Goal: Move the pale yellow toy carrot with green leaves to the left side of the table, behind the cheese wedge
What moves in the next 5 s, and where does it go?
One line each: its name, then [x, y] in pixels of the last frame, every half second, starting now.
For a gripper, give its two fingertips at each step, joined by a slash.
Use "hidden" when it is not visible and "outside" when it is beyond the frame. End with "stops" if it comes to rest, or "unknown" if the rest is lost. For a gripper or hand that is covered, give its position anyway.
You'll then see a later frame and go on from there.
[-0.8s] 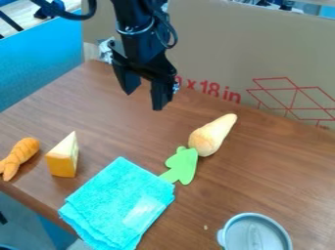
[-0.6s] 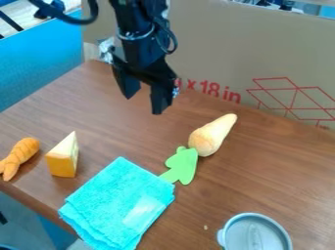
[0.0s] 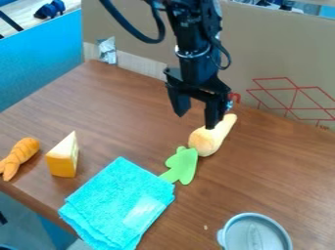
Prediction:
pale yellow toy carrot with green leaves: [199, 146] [199, 146] [195, 142] [191, 121] [154, 88] [88, 71] [56, 75] [51, 91] [51, 105] [52, 109] [51, 108]
black robot gripper: [181, 116]/[210, 128] [185, 126]/[213, 138] [188, 137]/[214, 149] [185, 123]/[209, 135] [147, 90]/[171, 102] [83, 73]/[106, 83] [52, 77]/[74, 86] [48, 92]/[70, 101] [47, 106]/[71, 113] [44, 105]/[73, 109] [35, 73]/[65, 79]

